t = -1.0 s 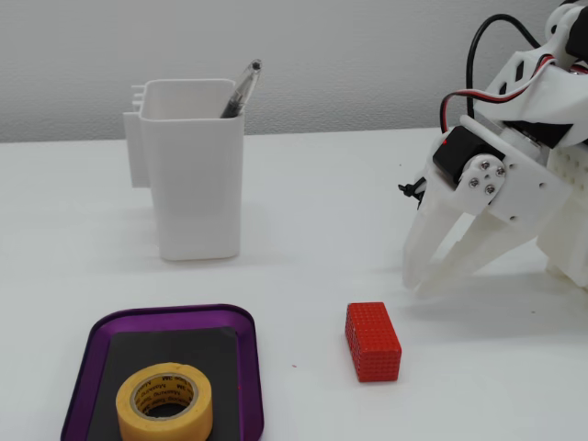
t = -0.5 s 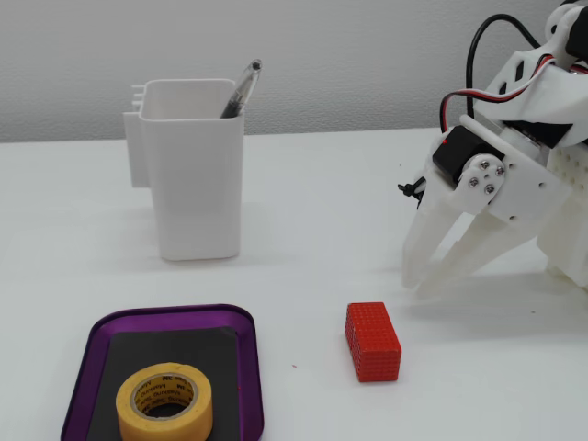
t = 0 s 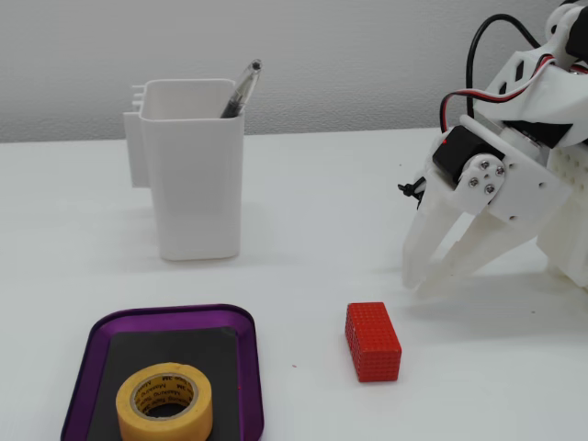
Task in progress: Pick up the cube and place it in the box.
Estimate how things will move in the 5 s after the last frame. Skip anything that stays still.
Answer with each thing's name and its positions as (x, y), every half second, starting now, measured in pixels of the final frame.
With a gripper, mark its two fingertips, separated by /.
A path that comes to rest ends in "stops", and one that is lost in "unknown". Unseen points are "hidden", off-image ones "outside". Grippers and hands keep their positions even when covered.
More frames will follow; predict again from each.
red block: (373, 342) (373, 342) (373, 342) (373, 342) (374, 342) (376, 342) (369, 332) (322, 282) (233, 277) (194, 308) (176, 325)
gripper: (430, 228)/(430, 228) (429, 226)/(430, 227) (419, 190)/(419, 190) (411, 168)/(417, 177) (405, 259)/(422, 287) (389, 304)/(399, 339) (397, 324)/(399, 333) (325, 251)/(328, 258) (221, 251)/(224, 260) (219, 256)/(220, 264) (227, 266)/(228, 284)

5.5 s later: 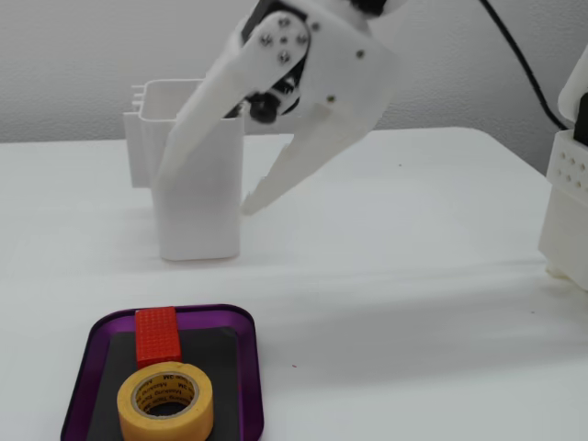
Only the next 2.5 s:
gripper: (245, 149)/(249, 168) (395, 113)/(412, 128) (418, 229)/(434, 250) (434, 241)/(434, 242) stops

